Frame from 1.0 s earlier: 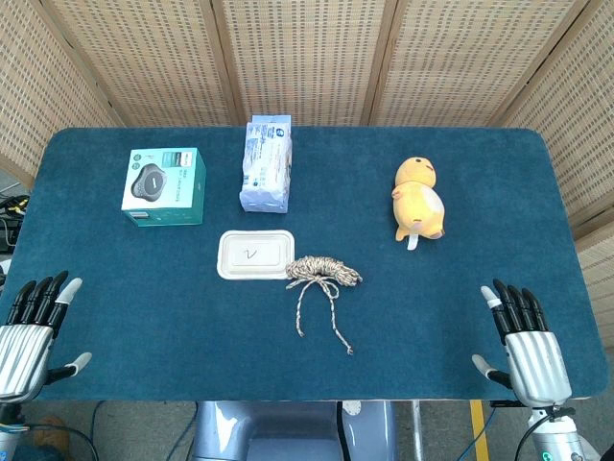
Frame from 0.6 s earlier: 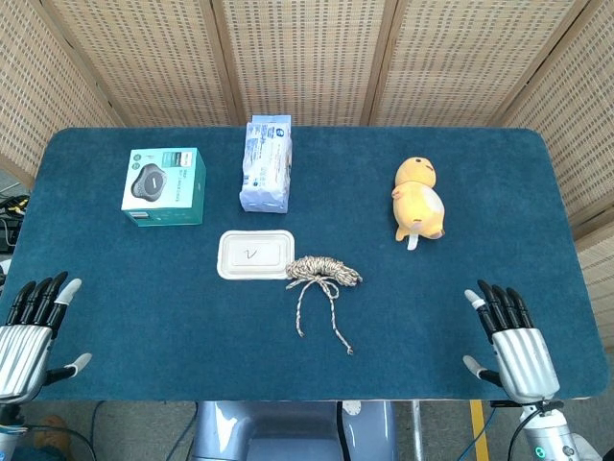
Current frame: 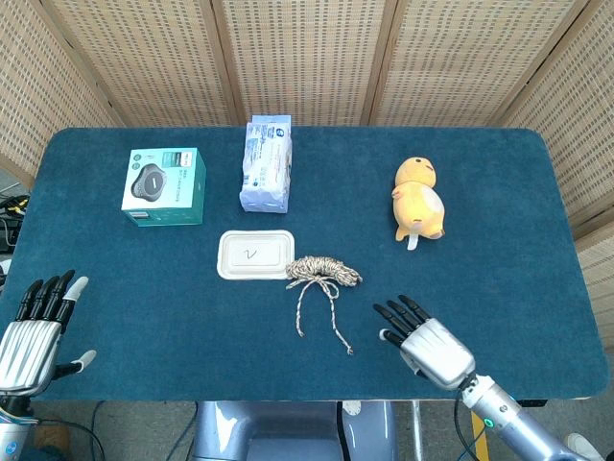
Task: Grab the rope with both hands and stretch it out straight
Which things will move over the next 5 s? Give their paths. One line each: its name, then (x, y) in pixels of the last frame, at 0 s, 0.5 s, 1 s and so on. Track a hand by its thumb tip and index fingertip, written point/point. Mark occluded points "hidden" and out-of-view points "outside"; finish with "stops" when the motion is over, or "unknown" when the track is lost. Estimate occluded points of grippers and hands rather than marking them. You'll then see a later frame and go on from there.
left robot hand: (94, 352)/(85, 279) (100, 351)/(95, 277) (102, 351)/(97, 278) (103, 351)/(99, 278) (103, 351)/(98, 278) (101, 351)/(96, 278) (101, 351)/(97, 278) (103, 351)/(99, 278) (105, 351)/(101, 279) (133, 334)/(143, 270) (238, 295)/(245, 282)
right robot hand: (400, 353)/(382, 333) (345, 361)/(333, 354) (345, 353)/(337, 349) (363, 335)/(356, 328) (374, 339)/(360, 314) (367, 331)/(356, 310) (364, 328)/(356, 312) (365, 327)/(357, 313) (365, 324)/(358, 312) (368, 315)/(359, 304) (370, 308)/(365, 301)

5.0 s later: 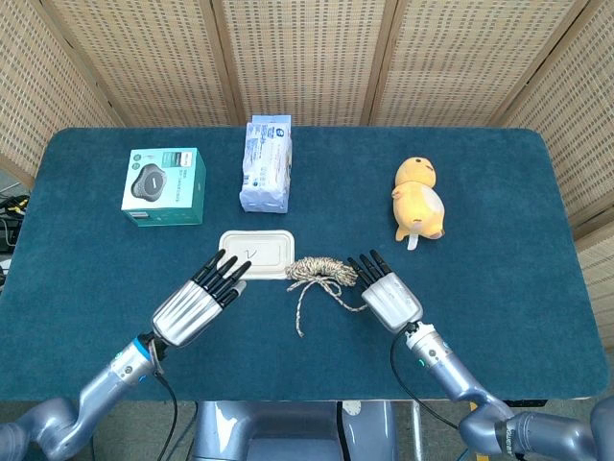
braided rope bundle: (324, 279) (325, 278) (325, 278) (325, 278) (325, 278) (325, 278) (325, 278) (325, 277) (314, 279) (295, 283) (286, 279)
white lidded food container: (255, 255) (255, 255) (255, 255) (255, 255) (255, 255) (255, 255) (255, 255) (255, 255) (253, 253) (245, 249) (237, 246)
left robot hand: (238, 295)/(245, 282) (290, 313)/(296, 307) (306, 330)/(312, 323) (312, 332)/(318, 328) (312, 333)/(318, 329) (314, 335)/(320, 331) (313, 334)/(319, 331) (303, 327)/(310, 324) (225, 287)/(231, 280) (154, 270)/(160, 254) (140, 276)/(147, 252)
right robot hand: (370, 308)/(365, 301) (374, 302)/(367, 292) (375, 299)/(367, 289) (377, 299)/(370, 288) (378, 298)/(371, 287) (379, 298)/(371, 287) (379, 298)/(372, 287) (383, 297)/(375, 285) (409, 281)/(402, 268) (443, 271)/(437, 257) (450, 274)/(442, 255)

